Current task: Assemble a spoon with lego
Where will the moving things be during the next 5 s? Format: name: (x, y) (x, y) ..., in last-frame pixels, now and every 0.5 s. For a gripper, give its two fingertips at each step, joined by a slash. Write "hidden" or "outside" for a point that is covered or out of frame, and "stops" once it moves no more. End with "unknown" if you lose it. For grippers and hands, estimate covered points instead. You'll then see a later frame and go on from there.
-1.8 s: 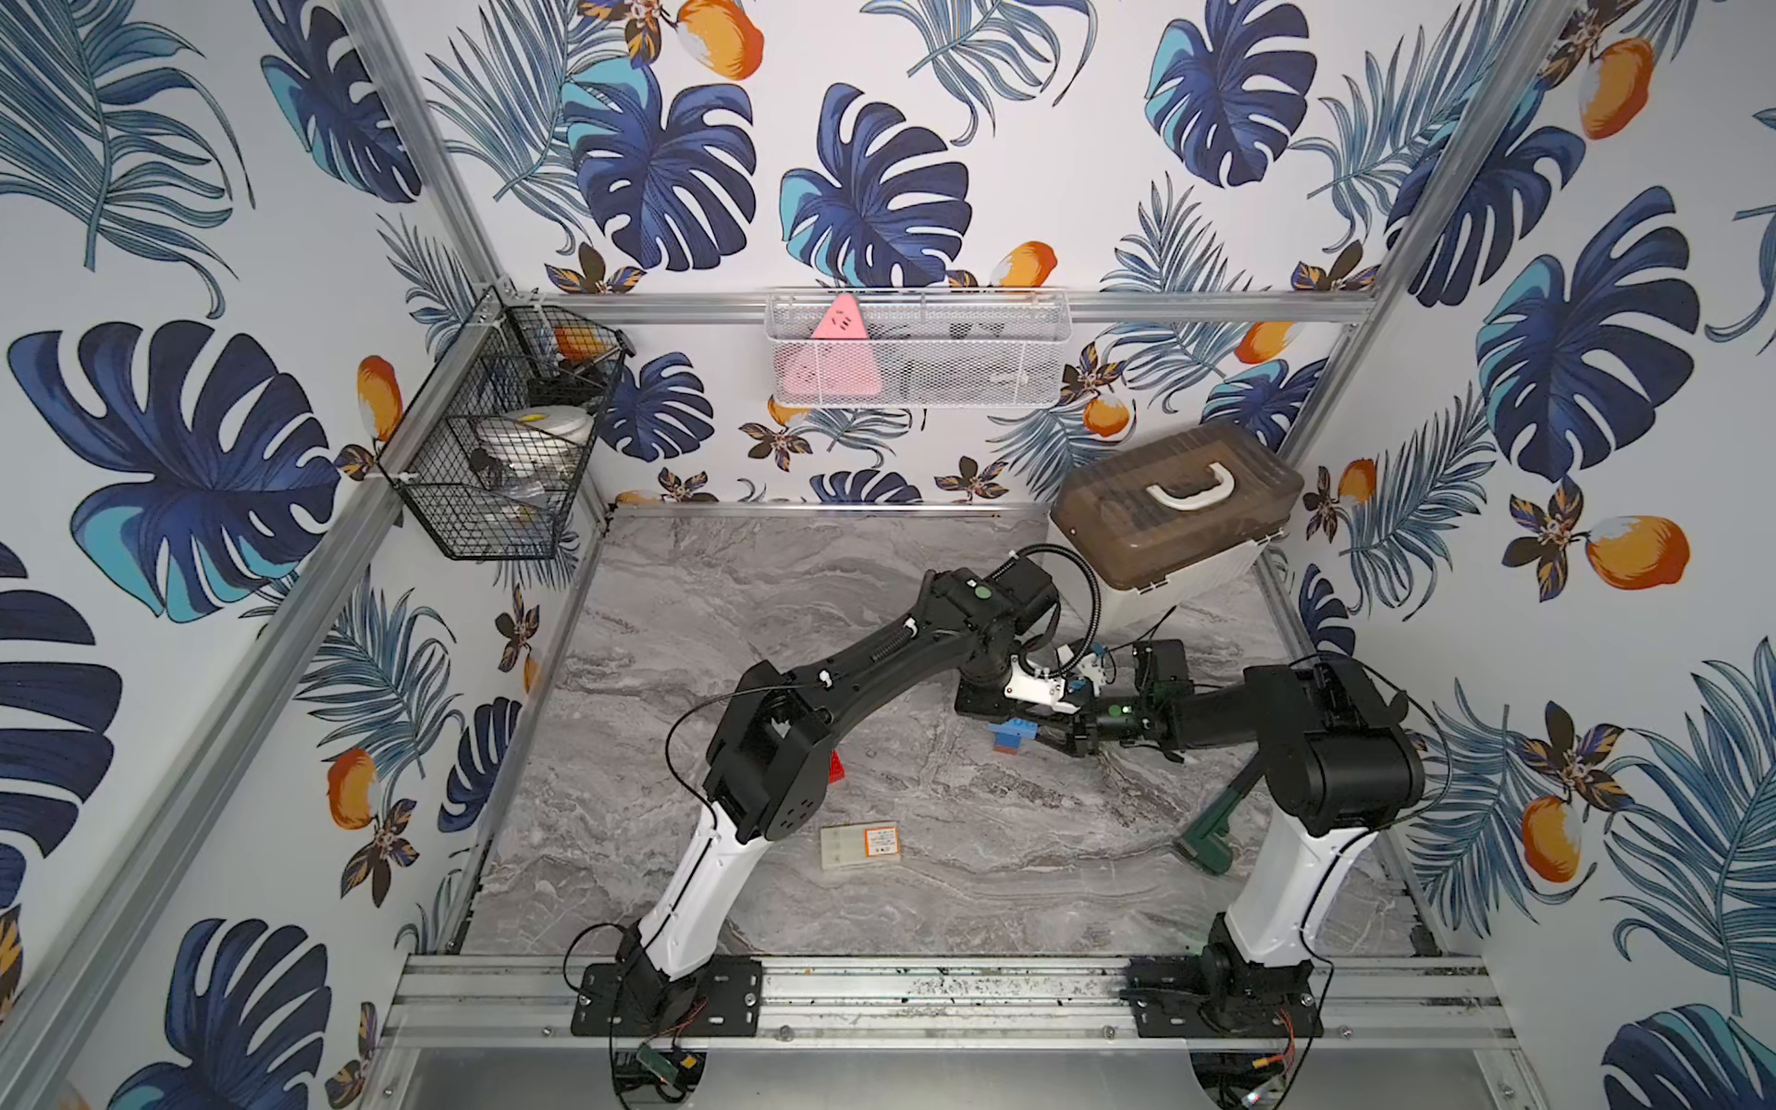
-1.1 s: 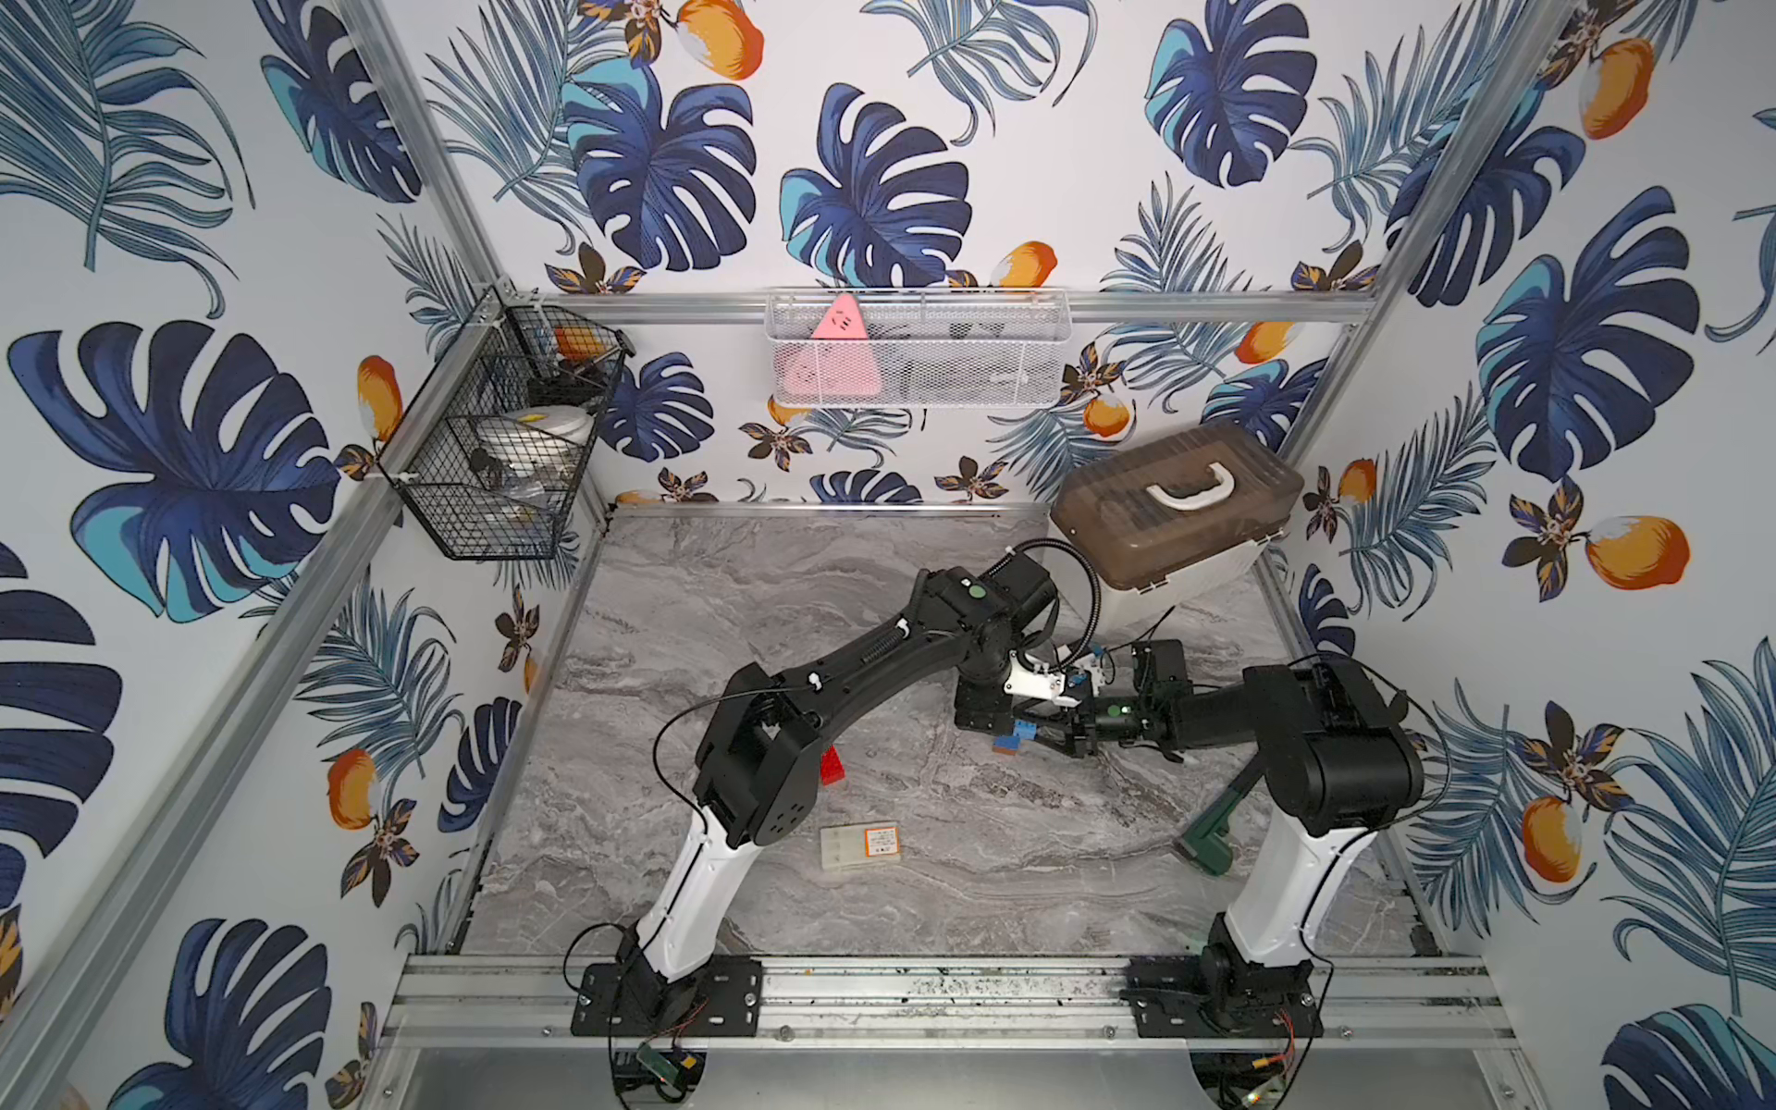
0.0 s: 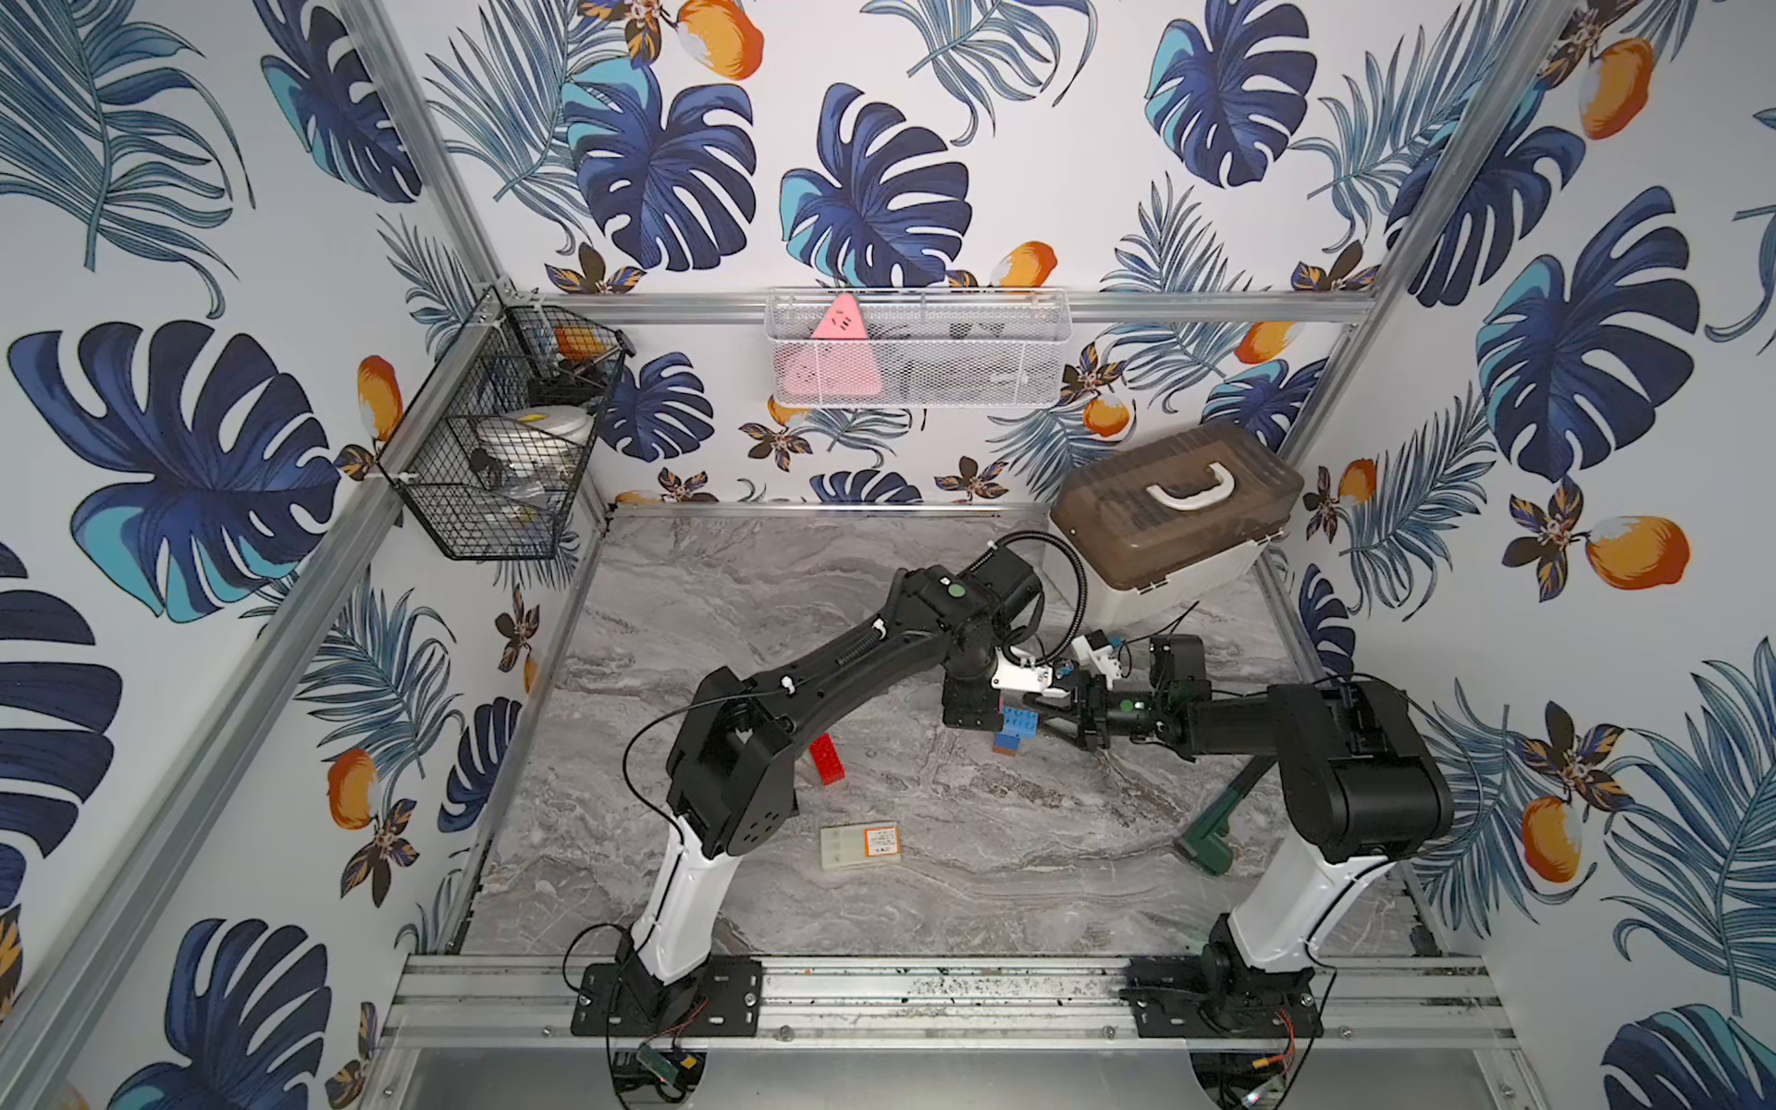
robot's left gripper: (992, 664)/(985, 726) (955, 628)/(974, 699) (818, 630)/(883, 663) (762, 684)/(835, 695) (757, 693)/(830, 702) (762, 696)/(833, 706) (768, 696)/(837, 707) (771, 693)/(840, 704) (772, 694)/(840, 705) (776, 694)/(844, 706) (787, 692)/(853, 706)
robot's right gripper: (1026, 699)/(1034, 721) (1052, 670)/(1080, 684) (976, 642)/(1023, 640) (869, 672)/(912, 661) (862, 683)/(896, 674) (864, 676)/(892, 668) (897, 687)/(917, 680) (900, 692)/(927, 682) (902, 685)/(922, 677) (902, 664)/(922, 655) (993, 630)/(1012, 616)

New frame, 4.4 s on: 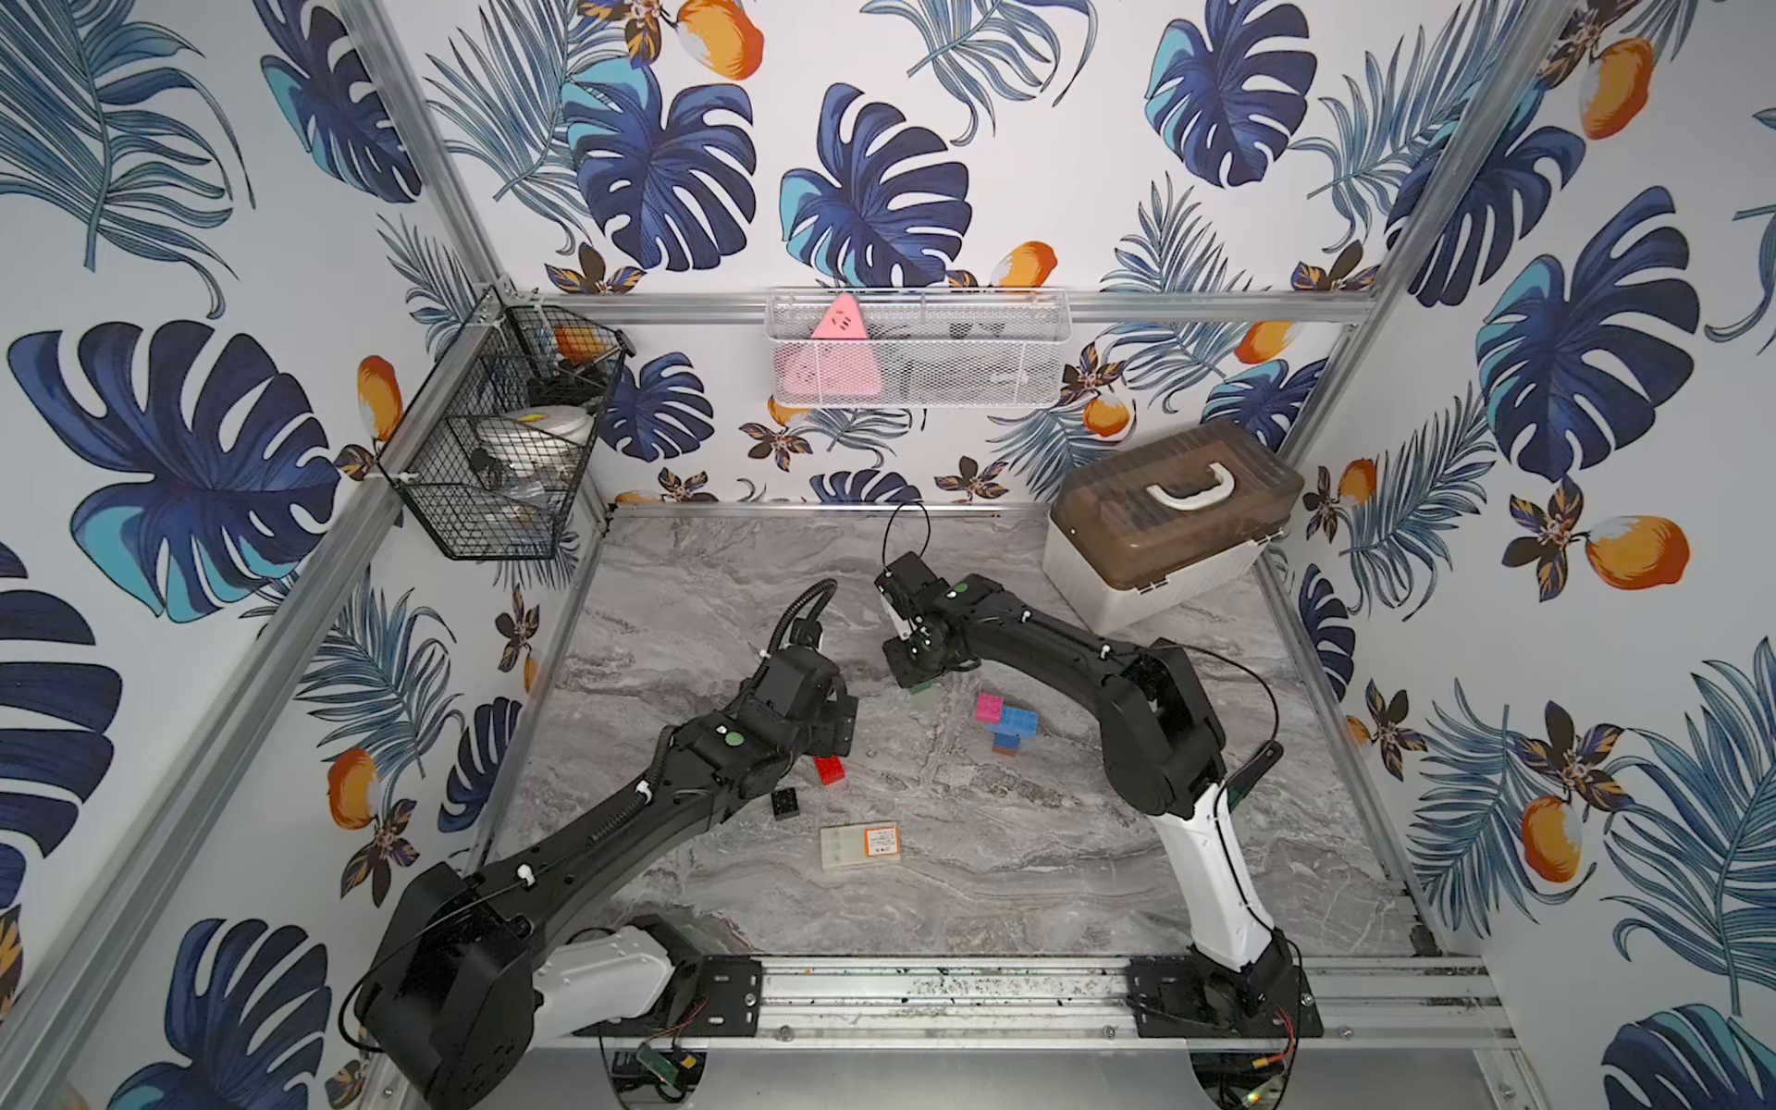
robot's left gripper: (775, 695)/(843, 707) (783, 692)/(851, 706) (843, 695)/(905, 717) (867, 700)/(925, 728) (869, 705)/(927, 734) (869, 705)/(926, 735) (868, 704)/(925, 733) (866, 705)/(923, 735) stops
robot's right gripper: (902, 671)/(922, 663) (974, 627)/(993, 614) (1039, 691)/(1052, 672) (1042, 721)/(1050, 699) (1031, 725)/(1036, 703) (1030, 727)/(1034, 705) (1025, 727)/(1030, 705) (1024, 728)/(1030, 706) (1021, 727)/(1026, 705) (1018, 725)/(1023, 702) (1021, 736)/(1032, 689)

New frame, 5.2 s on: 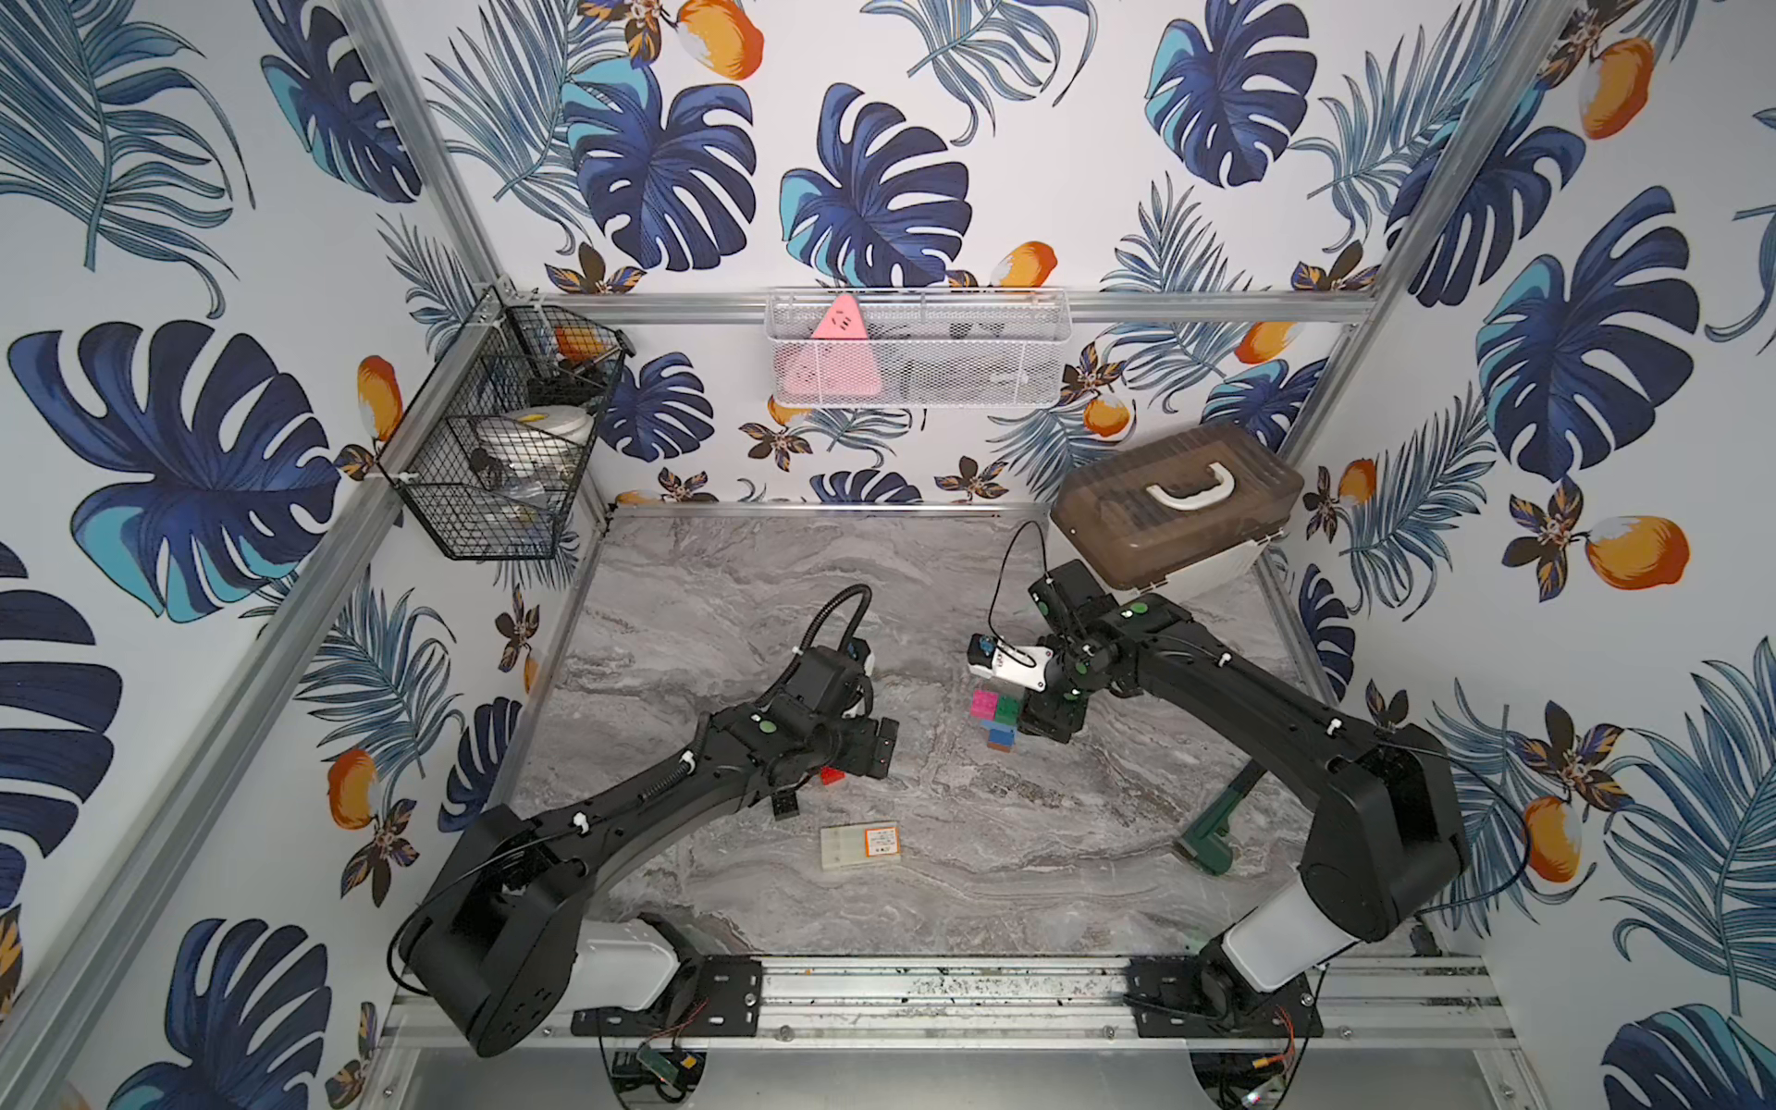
red lego brick: (824, 758) (829, 754) (838, 749) (846, 744) hidden hidden hidden hidden (980, 633) (1008, 677) (1005, 691)
robot's left gripper: (832, 723)/(893, 741) (807, 767)/(871, 774) (847, 744)/(906, 748) (780, 702)/(851, 708) (740, 720)/(816, 727) (739, 724)/(815, 731) (742, 727)/(818, 734) (744, 727)/(819, 734) (798, 729)/(866, 743) (856, 735)/(919, 758) (857, 734)/(920, 757)
robot's right gripper: (1022, 730)/(1035, 680) (1022, 700)/(1041, 648) (1016, 674)/(1042, 623) (913, 675)/(945, 636) (837, 761)/(859, 726) (837, 763)/(857, 729) (838, 753)/(850, 732) (862, 722)/(873, 703) (975, 643)/(987, 624) (1011, 692)/(1018, 669) (1008, 706)/(1013, 683)

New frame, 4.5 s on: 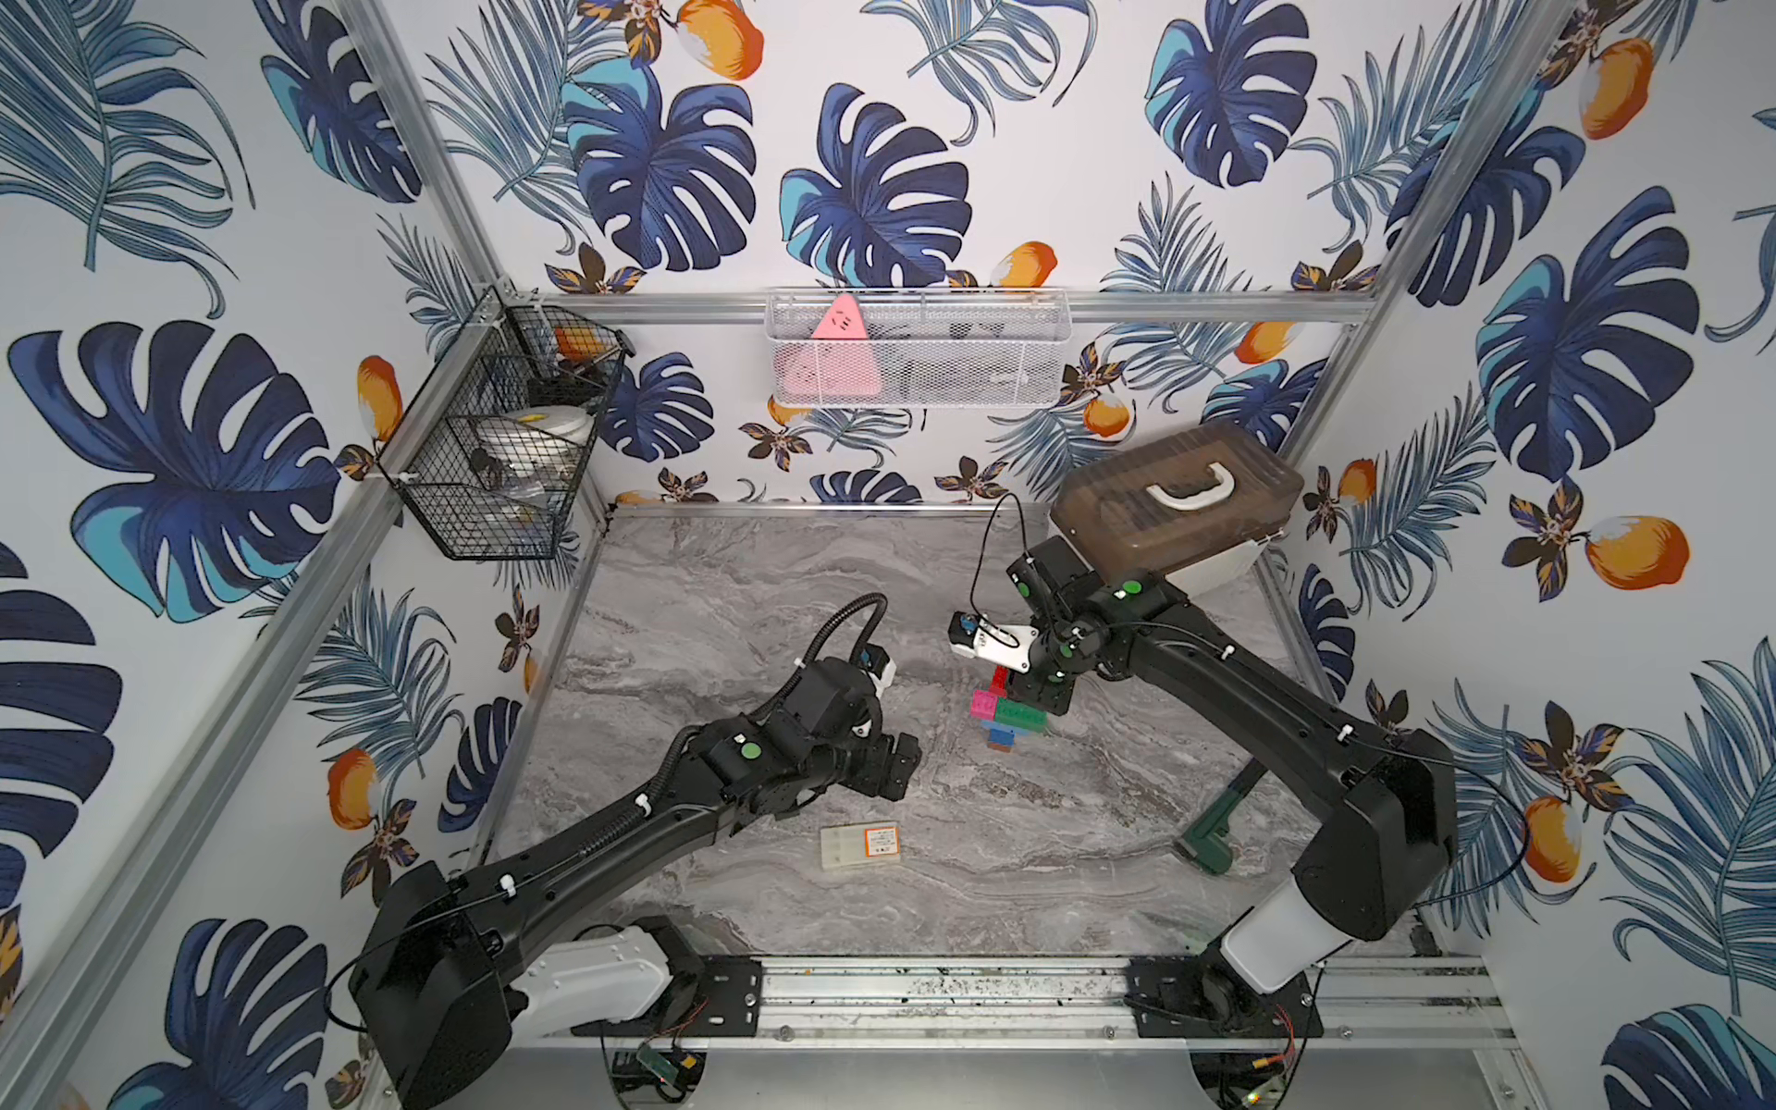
robot's left gripper: (857, 734)/(920, 757) (857, 734)/(920, 757) (855, 736)/(918, 759) (854, 737)/(917, 760) (853, 737)/(916, 760) (847, 736)/(910, 760) (847, 739)/(911, 762) (845, 736)/(909, 760) (836, 738)/(902, 762) (766, 771)/(832, 779) (768, 806)/(804, 805)
robot's right gripper: (1013, 696)/(1019, 673) (1008, 706)/(1013, 683) (1005, 707)/(1010, 684) (1007, 713)/(1012, 690) (1005, 717)/(1009, 695) (988, 712)/(993, 690) (1006, 718)/(1012, 696) (1008, 724)/(1015, 697) (1006, 735)/(1017, 690) (997, 719)/(1012, 668) (983, 696)/(1000, 644)

